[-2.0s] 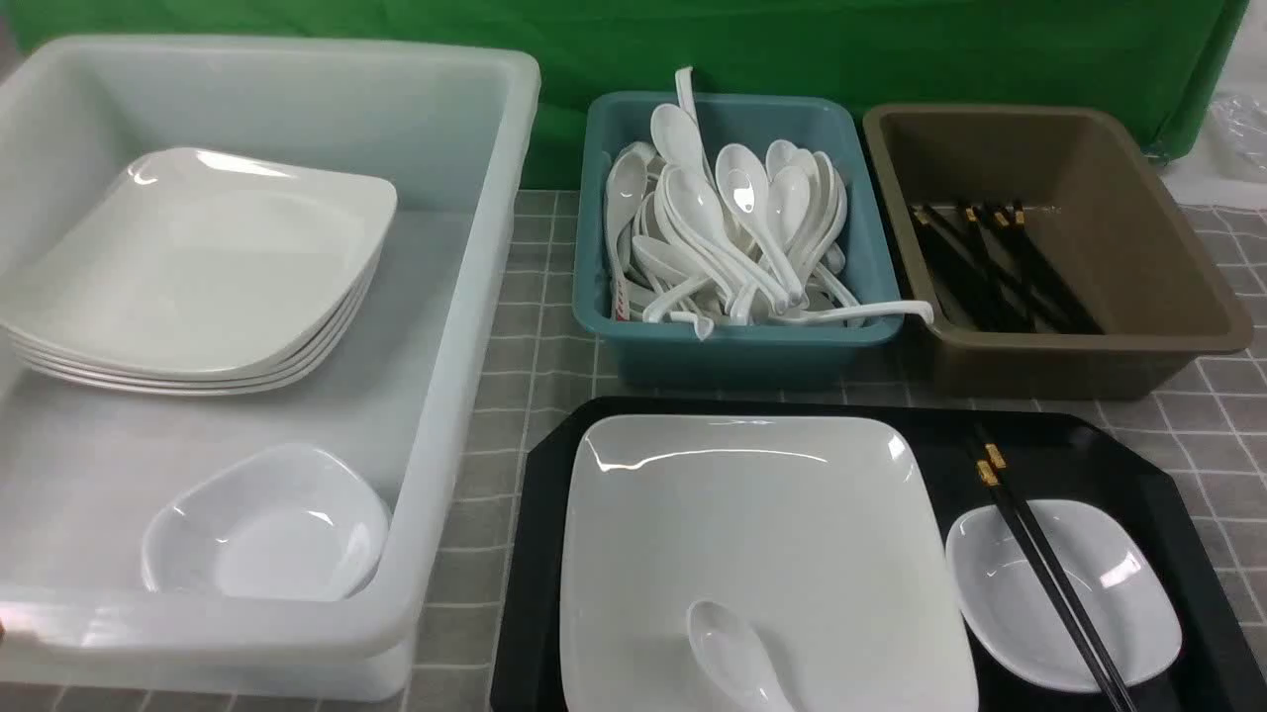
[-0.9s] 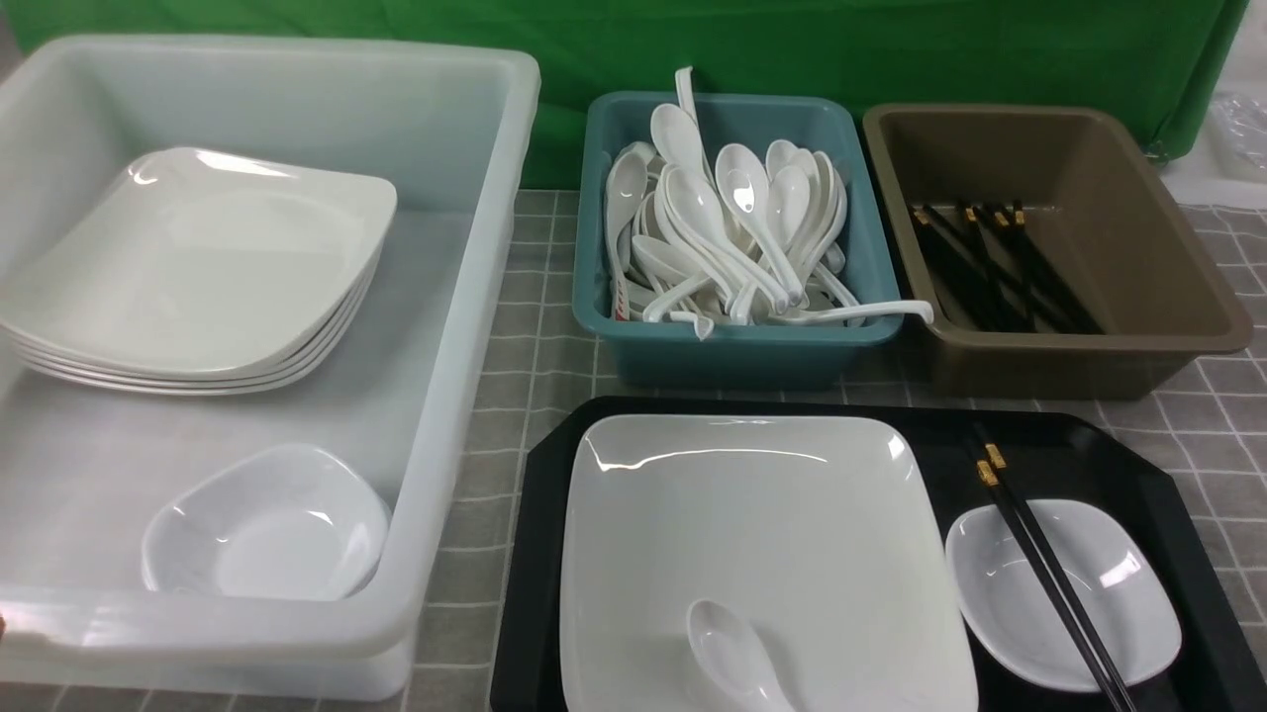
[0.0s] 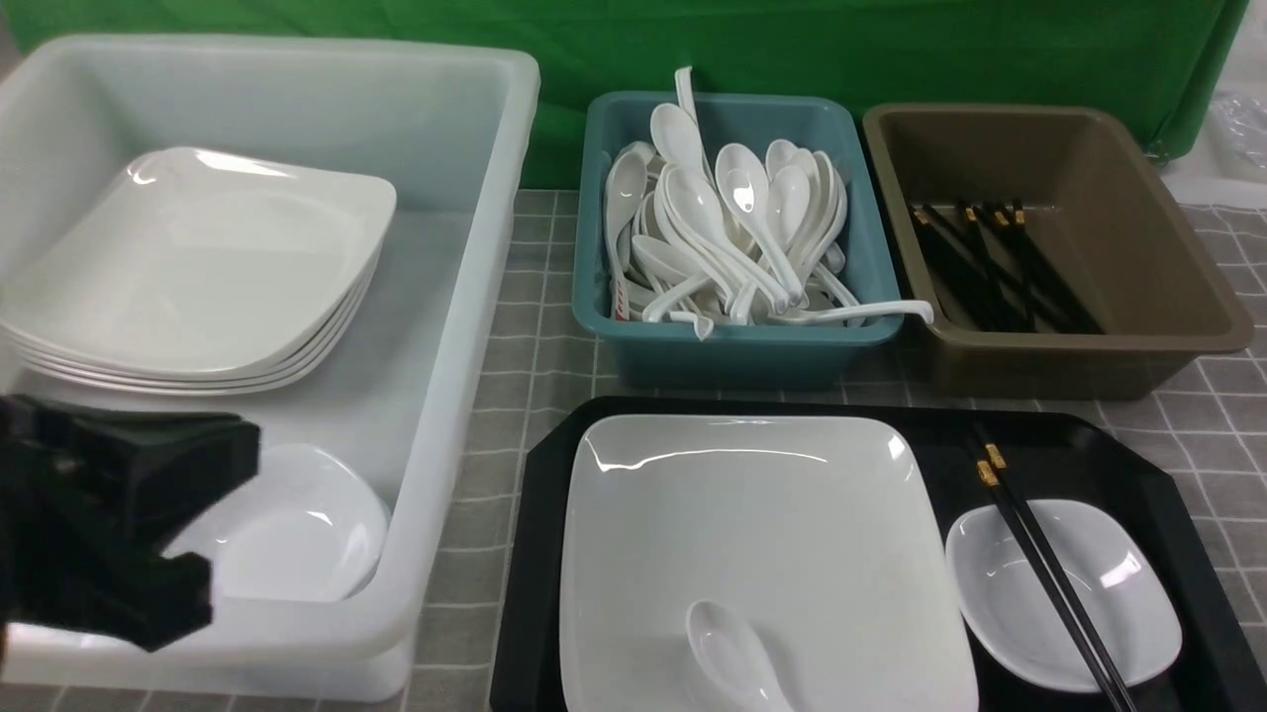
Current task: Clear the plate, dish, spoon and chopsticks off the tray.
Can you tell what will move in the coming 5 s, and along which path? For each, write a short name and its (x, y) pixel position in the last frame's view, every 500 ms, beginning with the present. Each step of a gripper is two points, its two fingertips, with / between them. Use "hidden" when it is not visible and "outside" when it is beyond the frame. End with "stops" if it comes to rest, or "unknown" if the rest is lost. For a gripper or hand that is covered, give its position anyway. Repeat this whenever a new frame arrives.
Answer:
black chopsticks with gold bands: (1055, 572) (1055, 572) (1055, 572) (1055, 544) (1054, 405) (1052, 266) (1050, 169) (1047, 242) (1045, 271) stops
small white dish: (1063, 595) (1063, 595) (1063, 595) (1063, 595) (1063, 595) (1063, 595) (1063, 595) (1063, 595) (1063, 595) (1072, 588) (832, 522)
robot's left gripper: (235, 444)/(236, 445) (381, 492)/(383, 493) (334, 445)/(336, 447) (166, 429)/(167, 431) (177, 448)/(180, 450) (103, 304)/(105, 306) (123, 335)/(125, 337) (132, 352)/(134, 354) (139, 364)/(141, 366) (143, 371)/(144, 373) (13, 367)/(16, 368)
robot's right gripper: outside outside (1155, 569)/(1194, 559) (1040, 584)/(1106, 575) (1055, 598)/(1073, 594) (988, 391)/(1005, 383) (1024, 106)/(1067, 111) (1086, 190)/(1123, 183) outside/(1112, 649) (1028, 690)/(1050, 649) (921, 429)/(928, 419)

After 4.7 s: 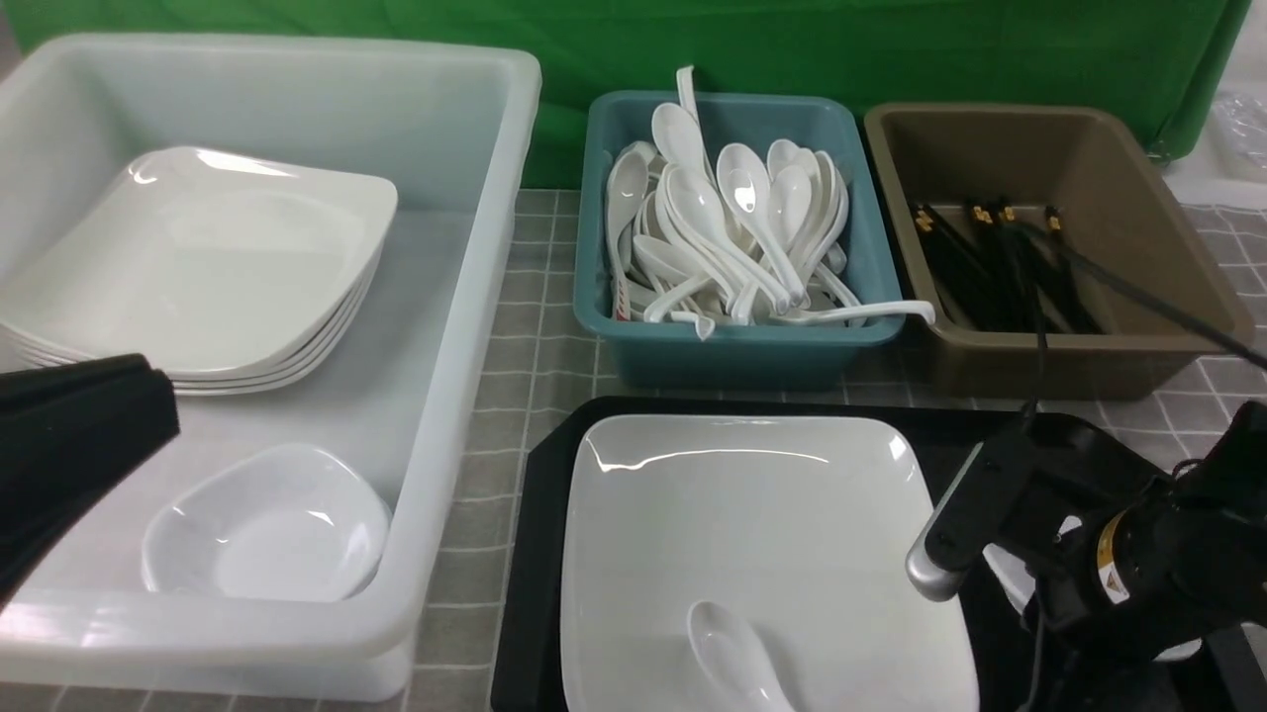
small white dish: (1089, 574) (661, 488) (234, 401) (247, 459) (261, 516) stops
white soup spoon: (742, 667) (742, 667) (742, 667) (742, 667) (742, 667) (742, 667) (742, 667) (742, 667) (747, 649) (745, 437) (787, 191)
robot's left gripper: (154, 394)/(156, 396) outside outside outside outside outside (225, 311)/(227, 312) (309, 306)/(311, 307) (255, 300)/(257, 301) (209, 318)/(212, 319) (314, 395)/(316, 397)
robot's right gripper: (1039, 641)/(1048, 624) (614, 293)/(622, 281) (188, 491)/(193, 479) (218, 579)/(253, 500) (263, 340)/(307, 279) (794, 407)/(816, 376) (1104, 592)/(1139, 567) outside/(868, 692) outside/(825, 698) (765, 600)/(785, 584) (807, 116)/(838, 115)

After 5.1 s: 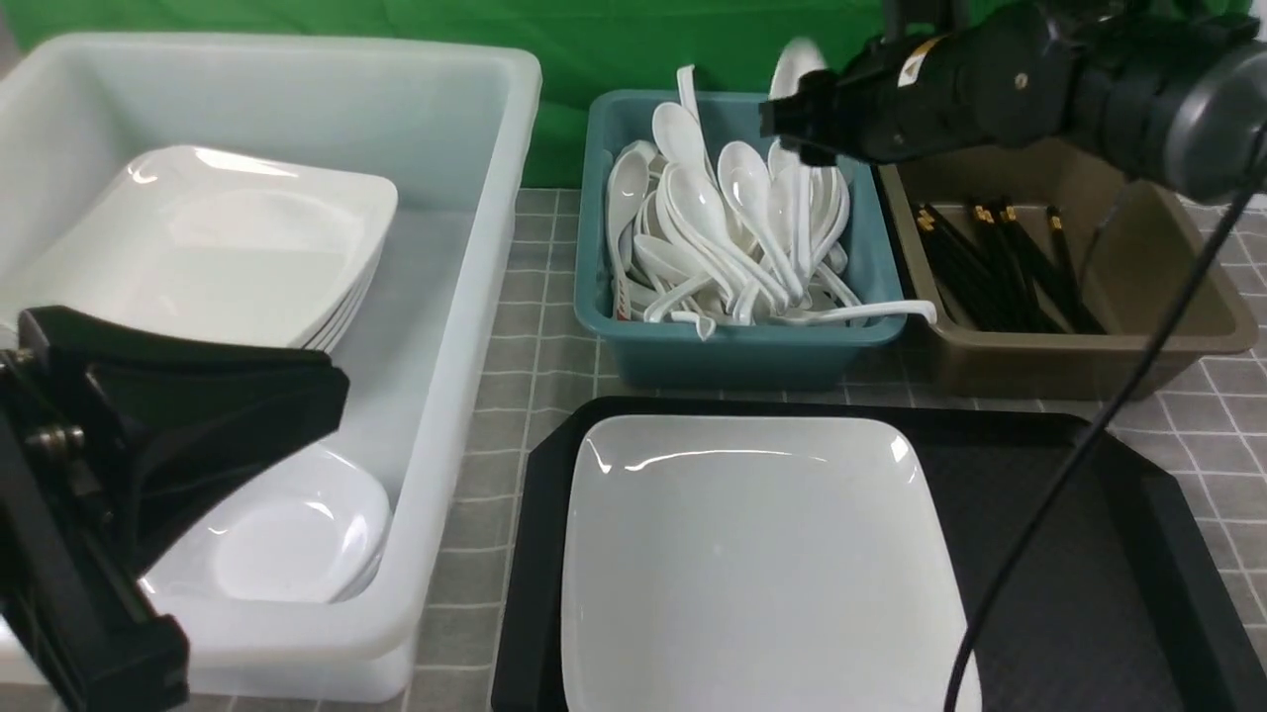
white soup spoon: (798, 142) (778, 212) stops
large white square plate: (764, 574) (764, 574) (764, 574) (766, 571) (768, 568) (774, 570) (776, 607) (776, 441) (267, 119) (198, 257) (196, 254)
robot's left gripper: (324, 389)/(326, 391) (535, 550)/(536, 553) outside (623, 675)/outside (634, 667)/outside (636, 686)/outside outside (584, 551)/(586, 562) (219, 200)/(223, 207) (221, 297)/(223, 302) (230, 293)/(249, 328)
robot's right gripper: (785, 131)/(835, 130) (1007, 185)/(1014, 182) outside outside outside outside outside outside outside outside outside

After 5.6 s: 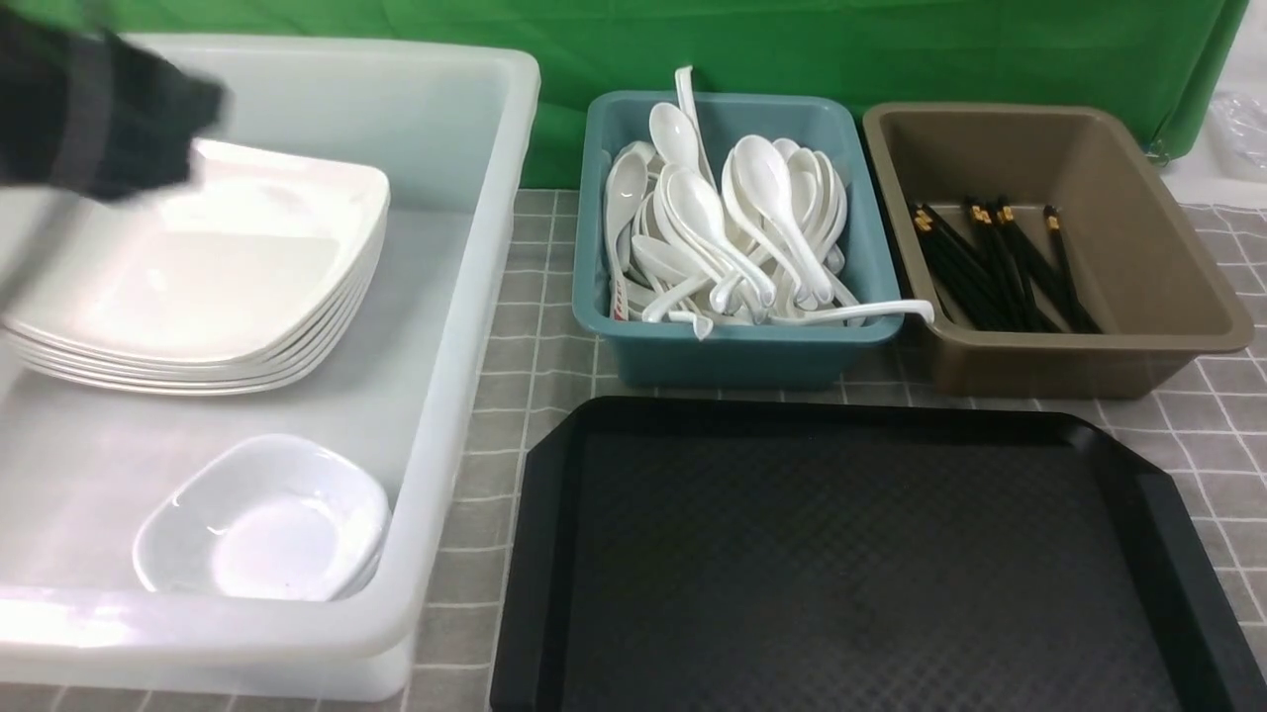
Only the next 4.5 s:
robot's left gripper: (93, 46)/(193, 82) outside (81, 477)/(85, 479) (142, 578)/(145, 579) (150, 599)/(153, 601) (150, 599)/(153, 600) outside outside stops

